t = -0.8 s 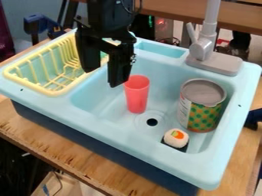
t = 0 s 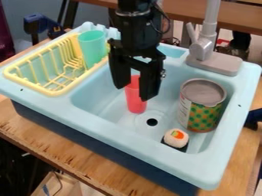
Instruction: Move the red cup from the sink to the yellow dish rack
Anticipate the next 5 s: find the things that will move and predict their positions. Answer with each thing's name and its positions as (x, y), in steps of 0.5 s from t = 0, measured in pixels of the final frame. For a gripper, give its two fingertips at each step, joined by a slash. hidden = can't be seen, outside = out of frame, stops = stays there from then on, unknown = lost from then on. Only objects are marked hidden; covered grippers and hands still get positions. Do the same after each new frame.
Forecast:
red plastic cup: (137, 94) (137, 94) (137, 94) (137, 94) (137, 93) (125, 75) (104, 48) (77, 26) (51, 5) (54, 18) (56, 28)
black robot gripper: (123, 86)/(149, 98) (138, 84)/(165, 96) (142, 85)/(169, 97) (139, 88)/(161, 100) (139, 93)/(152, 101) (129, 75)/(137, 80) (107, 46)/(114, 49) (79, 23)/(86, 25) (51, 0)/(57, 1) (55, 13)/(62, 14) (58, 23)/(65, 24)

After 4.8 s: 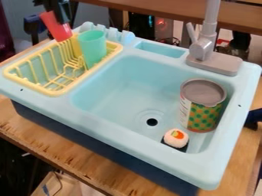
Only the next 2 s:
red plastic cup: (56, 26) (57, 32) (58, 38) (63, 39) (66, 40)
black robot gripper: (58, 20)/(65, 22) (59, 26)/(65, 28) (60, 32)/(66, 34) (64, 33)/(71, 35) (65, 33)/(78, 31)

